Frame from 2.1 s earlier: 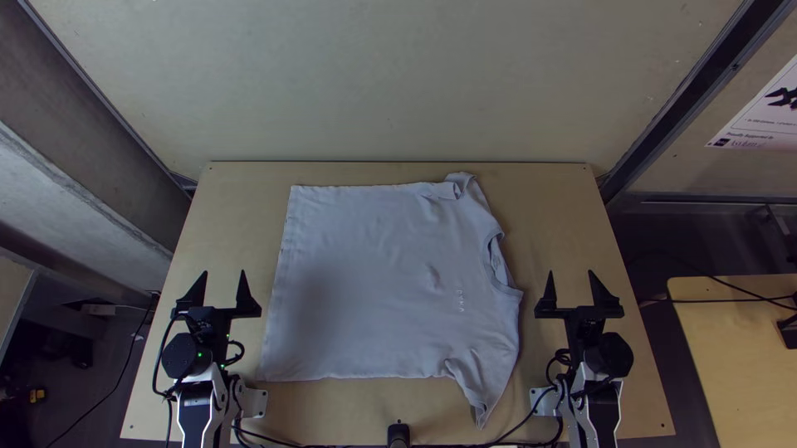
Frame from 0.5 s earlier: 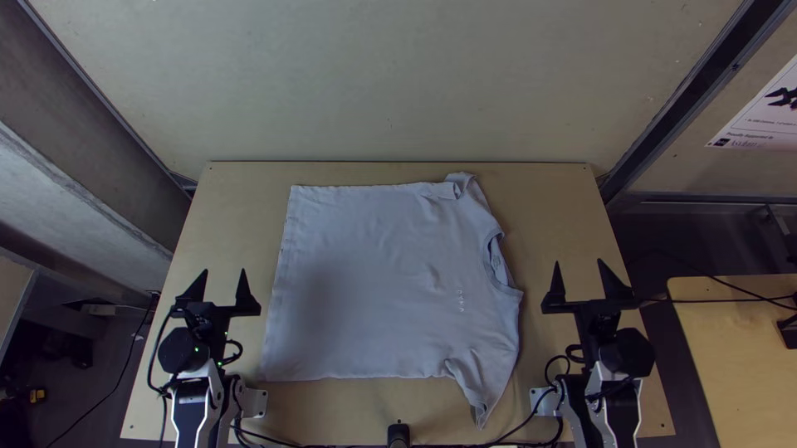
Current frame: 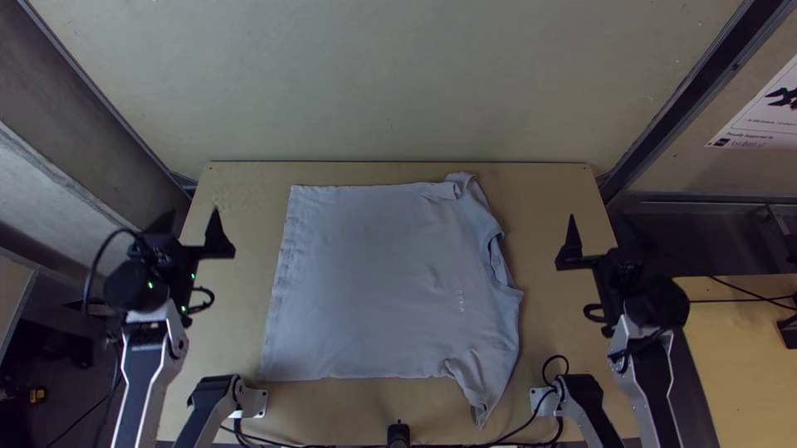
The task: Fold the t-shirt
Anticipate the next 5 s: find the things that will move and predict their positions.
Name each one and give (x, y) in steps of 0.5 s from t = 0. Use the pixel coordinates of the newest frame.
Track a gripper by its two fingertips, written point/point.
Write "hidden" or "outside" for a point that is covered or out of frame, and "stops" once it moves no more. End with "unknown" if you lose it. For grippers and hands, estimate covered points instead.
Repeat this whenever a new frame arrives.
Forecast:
robot's left gripper: (176, 204)/(224, 205) (183, 157)/(228, 159) (211, 147)/(249, 146) (249, 171)/(282, 169) (269, 191)/(298, 188) (274, 187)/(303, 186) (274, 189)/(303, 188) (275, 182)/(306, 182) (274, 188)/(305, 188) (269, 182)/(301, 182) (267, 183)/(299, 183)
robot's right gripper: (566, 212)/(616, 206) (568, 152)/(618, 145) (545, 142)/(587, 142) (532, 152)/(567, 161) (527, 159)/(561, 170) (522, 166)/(555, 176) (514, 173)/(545, 183) (497, 170)/(524, 180) (476, 180)/(503, 187) (465, 175)/(491, 182) (455, 178)/(481, 184)

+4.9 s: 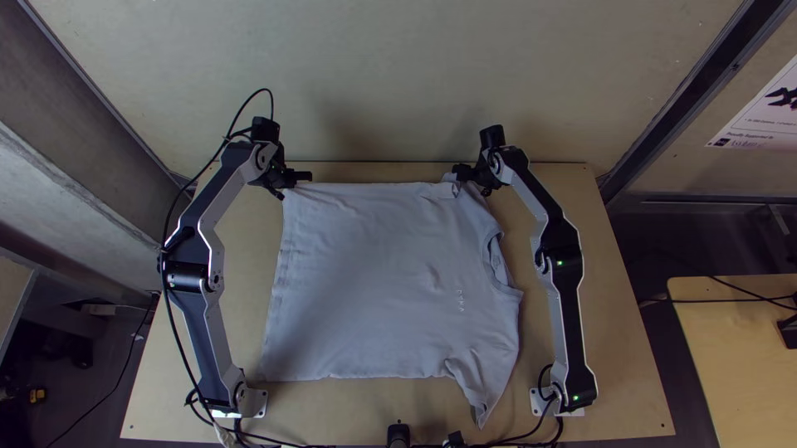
light gray t-shirt: (390, 285) (390, 286) (390, 286) (390, 288) (390, 290) (391, 298) (392, 305) stops
robot's left gripper: (268, 183)/(300, 183) (268, 187)/(299, 186) (274, 200)/(305, 197) (267, 192)/(297, 185) (266, 204)/(296, 198) (270, 220)/(300, 214) (263, 239)/(295, 234) (261, 250)/(292, 244) (262, 256)/(292, 251) (256, 261)/(287, 254) (240, 270)/(274, 265)
robot's right gripper: (456, 178)/(482, 183) (456, 179)/(482, 185) (474, 175)/(501, 182) (478, 180)/(507, 187) (482, 195)/(512, 201) (487, 217)/(519, 221) (493, 241)/(525, 245) (495, 259)/(526, 263) (499, 259)/(531, 263) (525, 259)/(559, 266) (537, 266)/(577, 272)

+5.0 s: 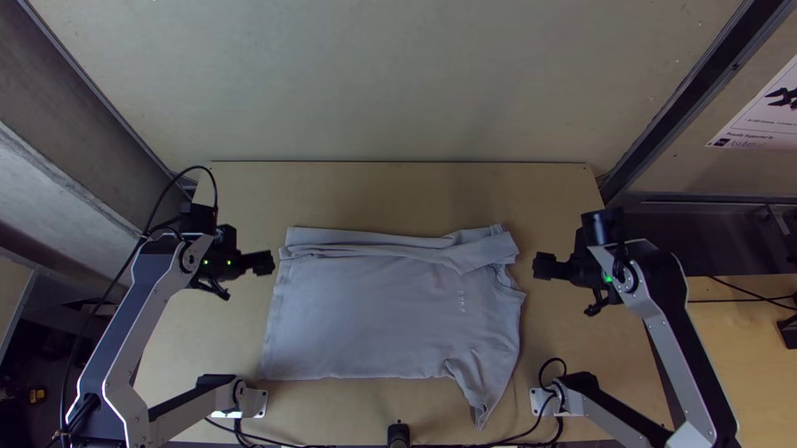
light gray t-shirt: (395, 310) (395, 310) (395, 310) (395, 310) (395, 310) (395, 310) (395, 310) (396, 309) (397, 309) (401, 299) (404, 287)
robot's left gripper: (240, 270)/(274, 265) (241, 324)/(276, 333) (237, 353)/(270, 369) (245, 358)/(274, 379) (245, 360)/(274, 380) (249, 364)/(277, 383) (253, 359)/(280, 378) (257, 356)/(285, 373) (258, 350)/(285, 366) (254, 335)/(284, 347) (249, 293)/(280, 303)
robot's right gripper: (537, 266)/(577, 272) (522, 283)/(562, 291) (517, 293)/(555, 301) (516, 296)/(555, 304) (515, 297)/(554, 305) (510, 321)/(548, 327) (498, 364)/(536, 368) (487, 377)/(523, 377) (483, 382)/(518, 377) (495, 350)/(532, 349) (500, 316)/(537, 319)

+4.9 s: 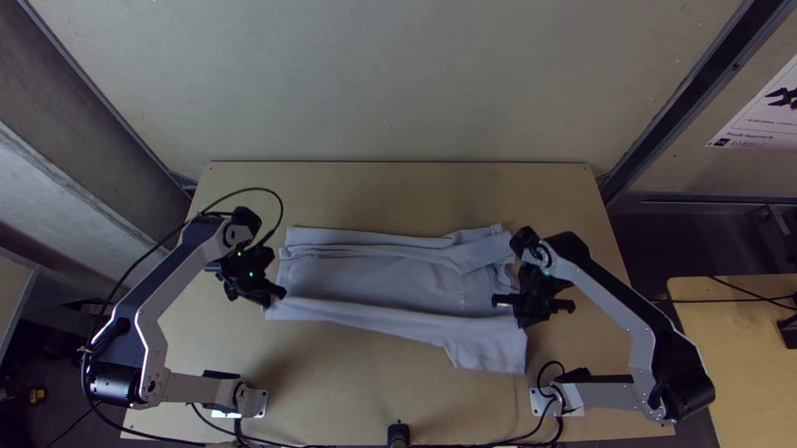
light gray t-shirt: (405, 290) (403, 274) (402, 268) (401, 265) (400, 261) (400, 260) (400, 260) (401, 260) (387, 260) (370, 260) (331, 260)
robot's left gripper: (249, 302)/(279, 312) (254, 275)/(284, 285) (259, 246)/(289, 254) (264, 236)/(293, 243) (266, 230)/(291, 225) (255, 241)/(275, 230) (260, 261)/(277, 251) (291, 259)/(310, 251) (316, 254)/(342, 250) (292, 256)/(321, 252) (215, 241)/(249, 241)
robot's right gripper: (501, 326)/(538, 328) (498, 285)/(534, 288) (495, 252)/(529, 256) (490, 234)/(522, 238) (506, 215)/(539, 219) (535, 176)/(572, 183) (554, 164)/(595, 173) (557, 175)/(599, 185) (557, 191)/(599, 201) (548, 211)/(588, 221) (545, 221)/(583, 231)

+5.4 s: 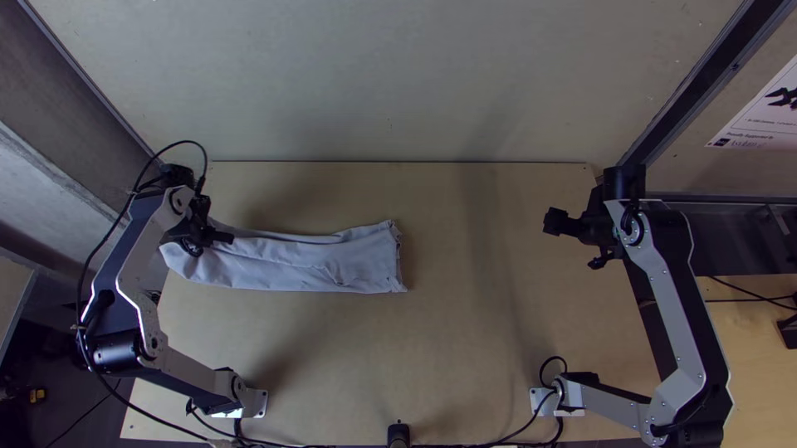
light gray t-shirt: (286, 259) (311, 259) (335, 259) (338, 259) stops
robot's left gripper: (179, 238)/(217, 246) (225, 220)/(260, 239) (289, 216)/(320, 237) (347, 227)/(374, 250) (386, 236)/(418, 248) (343, 202)/(379, 212) (206, 156)/(254, 159) (121, 178)/(182, 179) (114, 241)/(176, 239) (141, 275)/(195, 268) (198, 286)/(240, 282)
robot's right gripper: (545, 223)/(583, 233) (553, 226)/(592, 237) (567, 236)/(606, 249) (567, 251)/(606, 263) (565, 255)/(605, 266) (579, 213)/(621, 223) (630, 126)/(685, 134) (678, 126)/(748, 132) (657, 216)/(726, 219) (598, 267)/(653, 268) (552, 273)/(593, 274)

